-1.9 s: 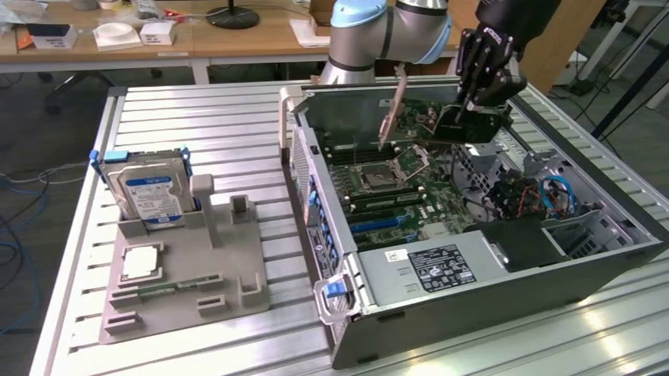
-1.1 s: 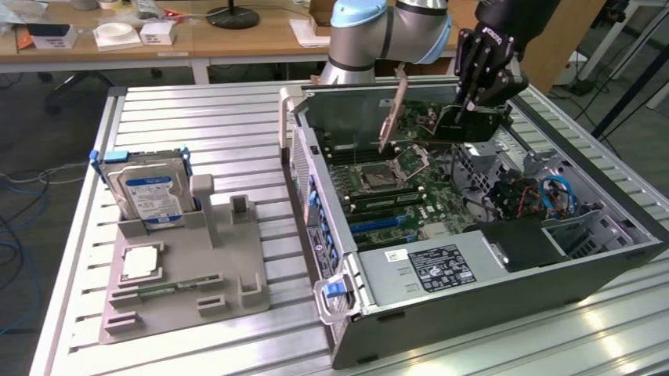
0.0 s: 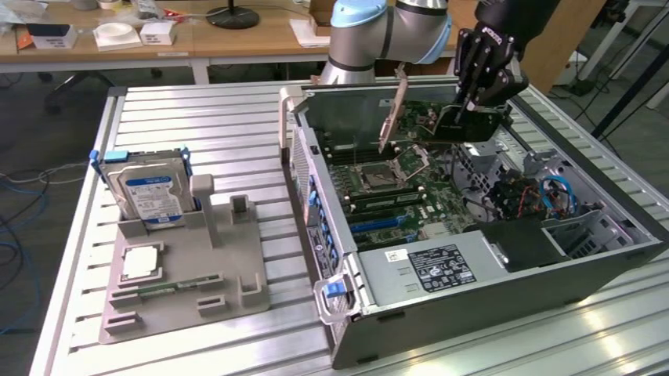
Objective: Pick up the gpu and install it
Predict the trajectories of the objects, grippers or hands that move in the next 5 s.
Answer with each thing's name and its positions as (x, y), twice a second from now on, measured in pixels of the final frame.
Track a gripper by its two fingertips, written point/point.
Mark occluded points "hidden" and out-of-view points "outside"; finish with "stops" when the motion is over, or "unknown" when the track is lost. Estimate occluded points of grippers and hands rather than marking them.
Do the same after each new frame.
green graphics card with black heatsink: (440, 121) (440, 121) (439, 122) (439, 122) (439, 123) (439, 123) (436, 130) (433, 137) (431, 141) (428, 145) (426, 149)
gripper: (454, 113)/(459, 120) (454, 113)/(458, 120) (454, 113)/(458, 120) (454, 113)/(459, 120) (454, 113)/(459, 120) (454, 113)/(459, 120) (453, 114)/(458, 121) (447, 126)/(451, 133) (444, 130)/(449, 137) (443, 133)/(448, 140) (440, 138)/(445, 145)

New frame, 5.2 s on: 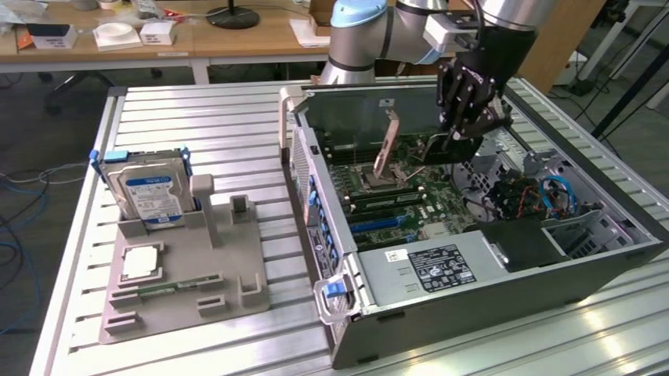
green graphics card with black heatsink: (425, 150) (423, 154) (420, 157) (417, 161) (413, 165) (408, 171) (406, 176) (402, 181) (399, 187) (396, 191) (393, 195)
gripper: (439, 139)/(445, 146) (438, 141)/(443, 149) (433, 145)/(437, 152) (430, 148)/(435, 155) (426, 153)/(431, 161) (422, 158)/(426, 166) (420, 163)/(424, 170) (416, 167)/(420, 175) (412, 172)/(416, 180) (411, 179)/(415, 187) (404, 184)/(408, 192)

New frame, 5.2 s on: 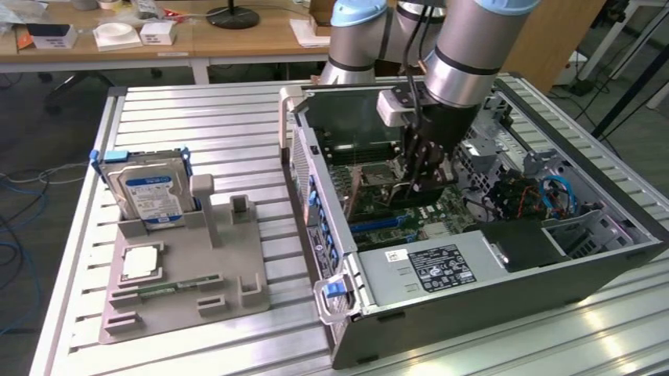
green graphics card with black heatsink: (392, 197) (390, 199) (386, 202) (378, 207) (377, 210) stops
gripper: (404, 186)/(407, 193) (403, 187)/(407, 195) (399, 191)/(403, 198) (388, 196)/(392, 204) (386, 199)/(389, 207) stops

